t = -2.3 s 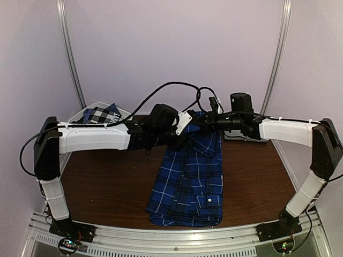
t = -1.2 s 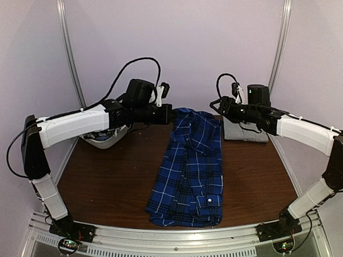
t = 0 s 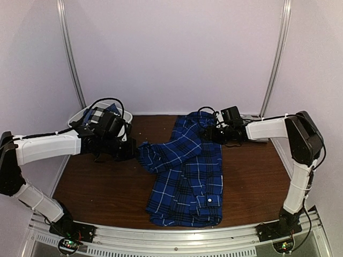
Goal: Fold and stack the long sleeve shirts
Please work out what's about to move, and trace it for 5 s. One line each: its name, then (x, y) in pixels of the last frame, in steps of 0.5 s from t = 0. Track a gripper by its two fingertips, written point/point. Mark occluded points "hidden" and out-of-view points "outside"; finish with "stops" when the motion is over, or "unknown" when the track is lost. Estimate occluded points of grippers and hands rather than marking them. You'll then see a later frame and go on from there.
blue plaid shirt: (187, 173) (188, 173) (189, 174) (190, 174) (190, 175) (190, 175) (190, 175) (190, 175) (188, 178) (185, 184) (184, 188)
robot's left gripper: (140, 155)/(140, 155) (145, 159)/(145, 159) (149, 165)/(149, 165) (158, 176)/(158, 176) (161, 188)/(166, 187) (154, 183)/(160, 183) (155, 177)/(161, 177) (152, 163)/(158, 163) (155, 163)/(160, 163) (150, 165)/(155, 165) (160, 139)/(165, 138)
robot's right gripper: (202, 135)/(210, 138) (198, 136)/(205, 138) (198, 140)/(200, 141) (200, 134)/(200, 134) (202, 137)/(202, 137) (203, 138)/(206, 139) (202, 130)/(210, 131) (193, 127)/(198, 127) (190, 131)/(194, 131) (170, 139)/(175, 138) (171, 123)/(180, 123)

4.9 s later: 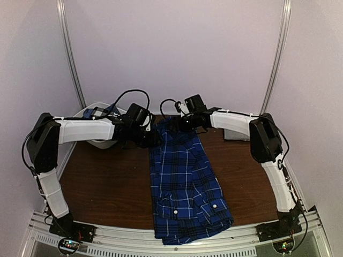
blue plaid shirt: (184, 188) (183, 187) (183, 184) (184, 180) (184, 179) (183, 178) (183, 178) (183, 178) (183, 178) (183, 177) (183, 175)
robot's left gripper: (157, 144)/(162, 143) (167, 132)/(171, 132) (163, 126)/(166, 125) (164, 119)/(168, 118) (173, 136)/(176, 136) (168, 129)/(171, 128) (167, 122)/(170, 121) (159, 124)/(163, 123) (150, 161)/(154, 160) (151, 171)/(156, 171) (153, 173)/(155, 172)
robot's right gripper: (168, 128)/(178, 128) (179, 124)/(184, 125) (177, 137)/(179, 138) (182, 128)/(184, 130) (182, 124)/(185, 127) (185, 114)/(188, 117) (177, 140)/(181, 141) (179, 146)/(184, 147) (191, 148)/(197, 148) (209, 166)/(217, 167) (213, 171)/(219, 172)

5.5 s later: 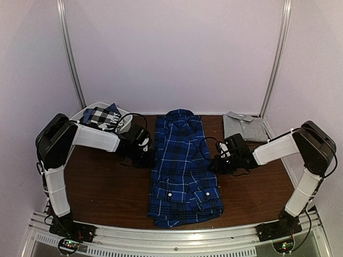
blue plaid shirt: (182, 172) (181, 171) (181, 171) (181, 171) (181, 171) (181, 171) (181, 171) (181, 170) (181, 170) (180, 160) (180, 147)
robot's left gripper: (154, 165)/(154, 165) (145, 163)/(152, 162) (138, 188)/(144, 187) (144, 195)/(150, 194) (148, 197)/(154, 195) (149, 193)/(155, 192) (148, 196)/(154, 195) (150, 198)/(154, 197) (156, 194)/(156, 194) (152, 168)/(152, 168) (155, 154)/(155, 154)
robot's right gripper: (208, 168)/(210, 169) (209, 168)/(217, 170) (214, 189)/(222, 190) (211, 195)/(217, 197) (209, 198)/(214, 199) (210, 199)/(212, 200) (209, 200)/(211, 200) (208, 200)/(210, 201) (205, 196)/(205, 196) (200, 163)/(200, 163) (198, 149)/(199, 150)

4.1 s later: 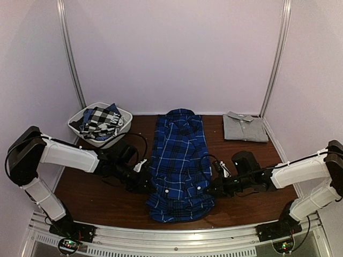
blue plaid shirt: (180, 169) (180, 156) (180, 144) stops
robot's left gripper: (155, 191)/(155, 191) (151, 161)/(151, 161) (155, 154)/(155, 153) (152, 152)/(157, 142) (151, 151)/(157, 139) (151, 151)/(156, 139) (149, 154)/(156, 143) (149, 154)/(157, 143) (149, 150)/(156, 140) (144, 153)/(152, 145) (162, 149)/(168, 146)
robot's right gripper: (204, 192)/(204, 192) (199, 154)/(199, 154) (199, 148)/(200, 150) (204, 138)/(208, 146) (199, 148)/(205, 150) (201, 167)/(206, 167) (191, 159)/(197, 158) (172, 181)/(179, 178) (166, 151)/(173, 150) (170, 138)/(178, 137) (190, 125)/(199, 125)

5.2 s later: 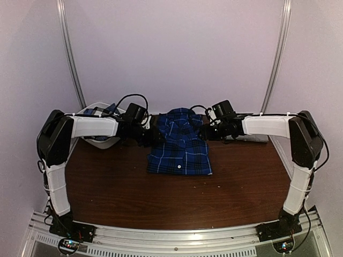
robot's left gripper: (159, 144)/(165, 141) (150, 141)/(159, 139) (154, 142)/(161, 141) (160, 139)/(160, 139) (157, 138)/(157, 138) (152, 137)/(161, 136) (146, 134)/(155, 133) (149, 145)/(158, 144) (151, 158)/(159, 157) (154, 159)/(161, 158) (146, 166)/(152, 165)
robot's right gripper: (199, 135)/(208, 135) (204, 144)/(212, 146) (201, 143)/(206, 145) (204, 142)/(204, 142) (201, 133)/(203, 133) (203, 135)/(210, 136) (179, 146)/(188, 144) (177, 150)/(187, 148) (183, 147)/(194, 145) (195, 164)/(203, 163) (200, 166)/(207, 166)

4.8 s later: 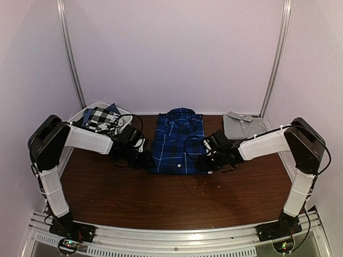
blue plaid shirt: (180, 143) (180, 143) (180, 143) (180, 143) (180, 143) (180, 143) (180, 143) (180, 143) (179, 145) (181, 153) (185, 152)
robot's left gripper: (148, 166)/(155, 165) (145, 166)/(152, 165) (146, 167)/(152, 167) (146, 170)/(152, 169) (147, 170)/(153, 170) (148, 171)/(154, 170) (146, 172)/(152, 172) (147, 173)/(152, 172) (150, 173)/(150, 173) (149, 183)/(149, 183) (148, 178)/(148, 178)
robot's right gripper: (197, 166)/(204, 166) (204, 165)/(212, 165) (208, 171)/(214, 172) (209, 172)/(214, 172) (208, 172)/(213, 173) (207, 172)/(211, 173) (207, 172)/(211, 173) (208, 172)/(211, 173) (209, 171)/(209, 171) (215, 177)/(215, 177) (223, 171)/(223, 171)

